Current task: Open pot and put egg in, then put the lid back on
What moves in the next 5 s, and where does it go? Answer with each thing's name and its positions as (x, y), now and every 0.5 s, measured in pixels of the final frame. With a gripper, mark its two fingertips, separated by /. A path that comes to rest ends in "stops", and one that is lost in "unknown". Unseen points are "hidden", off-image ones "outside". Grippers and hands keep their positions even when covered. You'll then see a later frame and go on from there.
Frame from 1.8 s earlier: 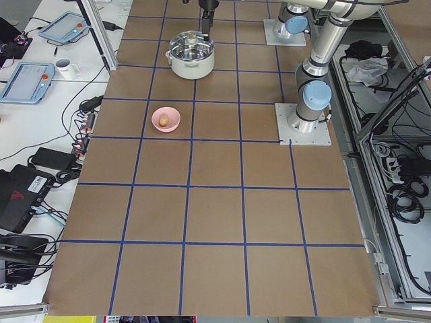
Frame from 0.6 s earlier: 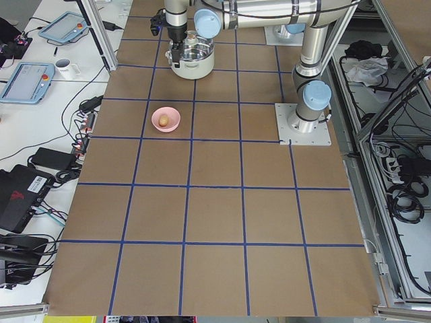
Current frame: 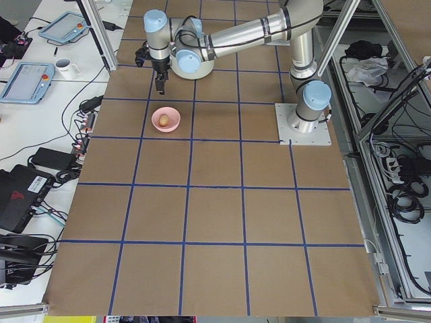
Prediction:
brown egg: (164, 120) (164, 120) (164, 120) (164, 120) (164, 120) (164, 120) (164, 120) (164, 120) (164, 120) (164, 120) (167, 105)
glass pot lid: (191, 45) (191, 45) (191, 45) (191, 45) (191, 45) (191, 45) (191, 45) (191, 45) (190, 40) (189, 25) hidden
robot's left gripper: (162, 94)/(166, 80) (158, 113)/(162, 99) (161, 123)/(164, 108) (164, 124)/(166, 110) (163, 124)/(166, 110) (163, 125)/(166, 111) (164, 127)/(166, 113) (164, 128)/(167, 114) (165, 127)/(167, 116) (165, 127)/(167, 117) (166, 113)/(168, 103)
robot's right gripper: outside outside outside (184, 22)/(186, 13) (186, 37)/(188, 27) (190, 42)/(192, 33) (190, 43)/(192, 36) (190, 44)/(191, 38) (189, 41)/(190, 36) (188, 21)/(188, 17) outside

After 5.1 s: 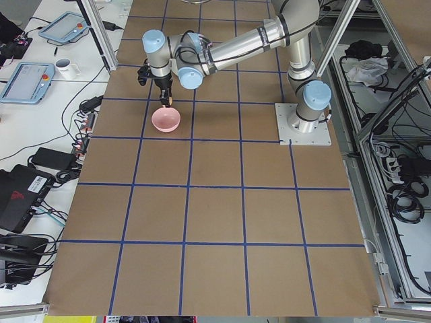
brown egg: (168, 102) (176, 81) (183, 60) (187, 49) hidden hidden (191, 59) stops
glass pot lid: hidden hidden hidden hidden hidden hidden hidden hidden hidden (189, 15) (190, 27)
robot's left gripper: (168, 106)/(170, 96) (178, 65)/(179, 57) (187, 50)/(186, 43) (189, 56)/(189, 49) (191, 61)/(190, 53) (190, 58)/(189, 47) (196, 42)/(195, 30) (209, 34)/(208, 22) (209, 44)/(211, 31) (202, 46)/(204, 33) (202, 46)/(204, 32)
robot's right gripper: outside outside outside outside outside outside outside outside outside (188, 11)/(190, 7) (187, 31)/(189, 27)

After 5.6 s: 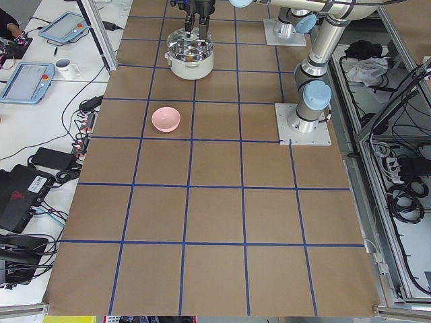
robot's right gripper: (188, 38)/(190, 33) (188, 40)/(190, 35) (189, 41)/(190, 36) (189, 41)/(191, 36) (188, 41)/(190, 36) (189, 42)/(190, 37) (188, 43)/(191, 36) (186, 35)/(188, 27) outside outside outside

